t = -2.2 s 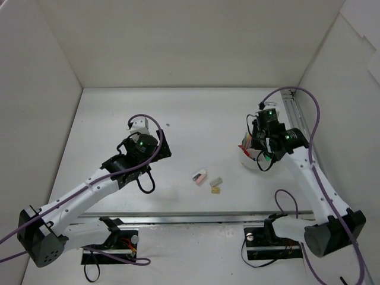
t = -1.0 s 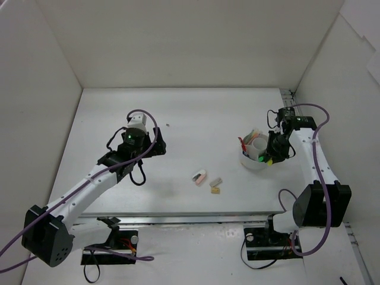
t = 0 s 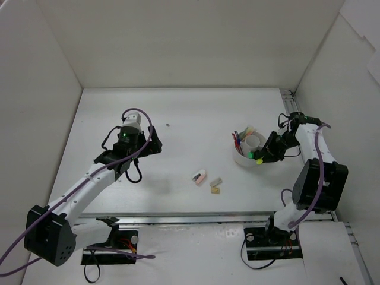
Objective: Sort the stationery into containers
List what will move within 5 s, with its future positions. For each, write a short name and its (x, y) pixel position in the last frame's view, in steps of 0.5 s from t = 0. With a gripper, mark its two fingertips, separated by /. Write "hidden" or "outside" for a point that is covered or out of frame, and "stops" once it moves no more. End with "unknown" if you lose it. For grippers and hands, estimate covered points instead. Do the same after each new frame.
yellow-capped highlighter: (258, 159) (254, 153) (252, 153) (250, 150) (247, 147) (247, 148) (247, 150) (249, 151) (249, 151) hidden hidden
robot's left gripper: (141, 147)/(160, 144) (143, 148)/(162, 144) (143, 149)/(162, 145) (141, 149)/(160, 144) (140, 149)/(159, 144) (140, 149)/(159, 144) (139, 149)/(159, 145) (148, 152)/(167, 150) (165, 159)/(184, 163) (168, 160)/(186, 167) (164, 159)/(183, 166)
robot's right gripper: (256, 160)/(257, 161) (253, 155)/(254, 156) (252, 154)/(253, 156) (250, 146)/(252, 150) (246, 145)/(247, 146) (244, 149)/(245, 150) (244, 146)/(247, 149) (244, 133)/(261, 145) (253, 147)/(273, 154) (238, 160)/(257, 164) (212, 188)/(232, 183)

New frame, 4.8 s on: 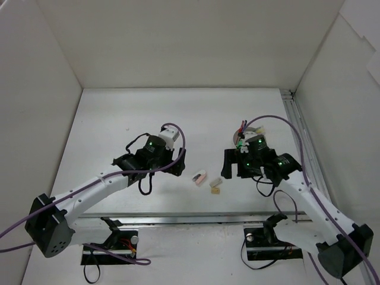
small tan eraser: (216, 190) (216, 190) hidden (214, 197) (219, 187) hidden (268, 145) (264, 140) (262, 140) (261, 141) hidden
robot's left gripper: (165, 159)/(184, 166) (160, 158)/(180, 165) (156, 162)/(175, 167) (155, 163)/(174, 168) (160, 163)/(178, 170) (168, 159)/(185, 169) (180, 159)/(195, 170) (190, 157)/(204, 167) stops
robot's right gripper: (222, 174)/(241, 172) (208, 194)/(228, 188) (204, 192)/(216, 190) (207, 193)/(212, 192) (217, 179)/(222, 179) (255, 143)/(260, 146) (267, 143)/(270, 146) (263, 135)/(266, 138) (260, 139)/(263, 142) (257, 136)/(264, 144) (254, 132)/(271, 139)

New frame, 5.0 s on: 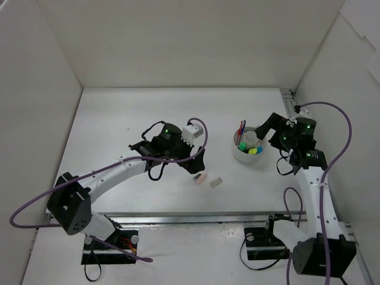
grey-white eraser: (216, 182) (216, 182) (216, 182) (214, 188) (214, 189) (213, 190) hidden hidden hidden hidden hidden
robot's left gripper: (190, 156)/(204, 168) (166, 160)/(184, 169) (156, 161)/(175, 169) (153, 163)/(173, 170) (153, 163)/(173, 170) (157, 168)/(175, 176) (156, 167)/(174, 175) (160, 159)/(178, 167) (164, 156)/(181, 163) stops
robot's right gripper: (256, 130)/(273, 139) (217, 170)/(235, 165) (210, 186)/(229, 181) (213, 182)/(216, 182) (212, 181)/(221, 180) (211, 186)/(214, 187) (228, 161)/(230, 162) (273, 135)/(275, 136) (267, 136)/(269, 137) (262, 138)/(265, 139) (258, 131)/(270, 137)

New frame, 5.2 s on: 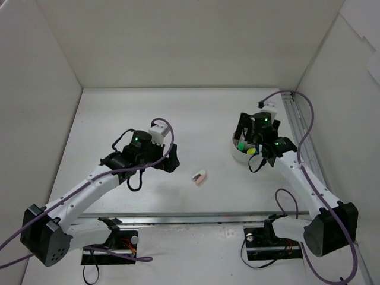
pink and white mini stapler: (199, 178) (199, 178) hidden hidden hidden (216, 169) (218, 169) hidden hidden hidden hidden
robot's left gripper: (161, 156)/(179, 162) (145, 166)/(164, 168) (144, 169)/(163, 171) (144, 171)/(163, 172) (145, 171)/(163, 172) (146, 170)/(165, 172) (144, 168)/(163, 170) (144, 166)/(163, 169) (143, 163)/(162, 165) stops
robot's right gripper: (238, 131)/(259, 136) (188, 170)/(207, 163) (194, 179)/(213, 179) (209, 176)/(217, 177) (219, 171)/(219, 171) (211, 163)/(229, 169) (217, 165)/(221, 167) (222, 144)/(227, 145) (254, 129)/(258, 131) (249, 130)/(253, 131) (247, 130)/(255, 133)

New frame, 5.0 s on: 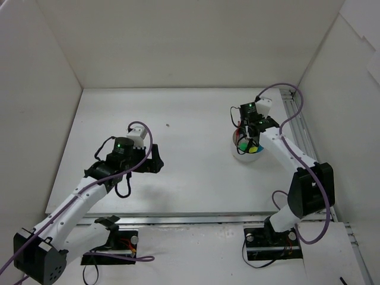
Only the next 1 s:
robot's right gripper: (247, 130)/(255, 133) (252, 131)/(255, 132) (250, 138)/(250, 138)

